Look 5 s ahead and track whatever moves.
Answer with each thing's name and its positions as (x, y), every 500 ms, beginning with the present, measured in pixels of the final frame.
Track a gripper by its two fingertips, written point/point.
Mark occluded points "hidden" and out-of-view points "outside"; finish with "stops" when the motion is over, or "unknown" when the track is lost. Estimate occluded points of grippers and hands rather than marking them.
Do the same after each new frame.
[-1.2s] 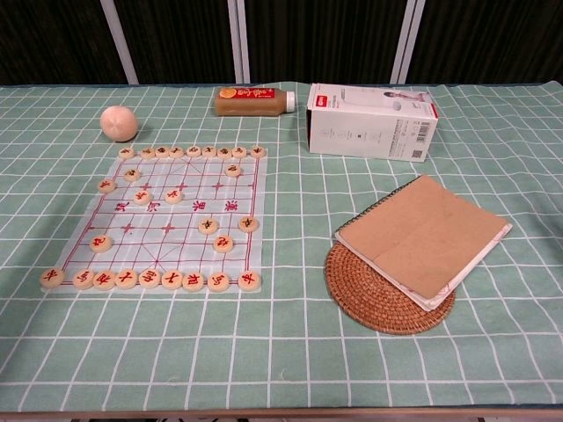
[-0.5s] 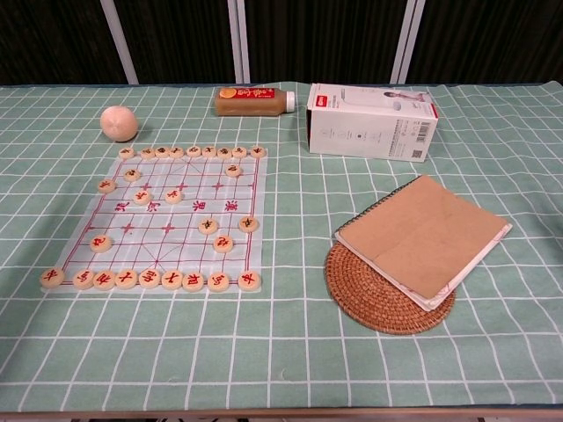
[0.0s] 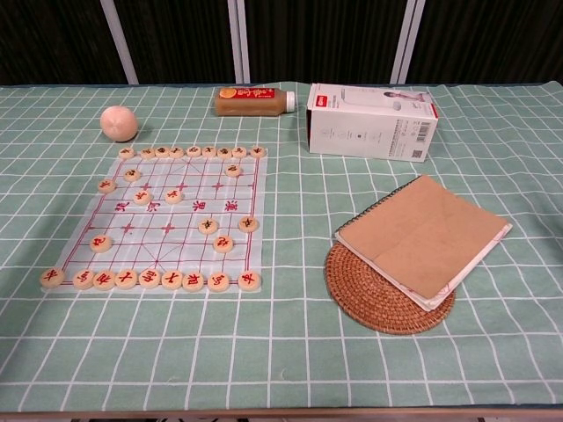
robot gripper with orange fingertips: outside outside (40, 134)/(32, 164) (54, 145)/(46, 170) (76, 158)/(70, 178) (92, 166)/(88, 183) (102, 171)/(99, 188) (107, 174)/(104, 191) (110, 177)/(106, 193) (112, 179)/(107, 195) (111, 172)/(107, 186)

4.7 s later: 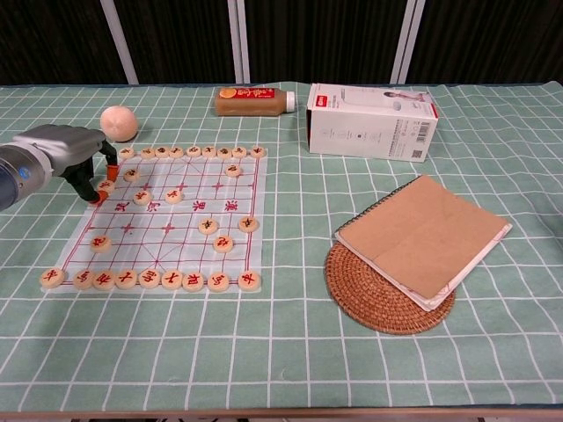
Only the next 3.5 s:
round wooden xiangqi piece with red character: (106, 186) (105, 172) (103, 169) (106, 168) (108, 169) (109, 168) (111, 171) (112, 173)
robot gripper with orange fingertips: (112, 180)/(107, 195) (111, 166)/(106, 179) (108, 163)/(104, 176) (111, 162)/(107, 175) (114, 163)/(110, 176) (114, 162)/(111, 175) (116, 157)/(112, 174) (109, 115)/(102, 155)

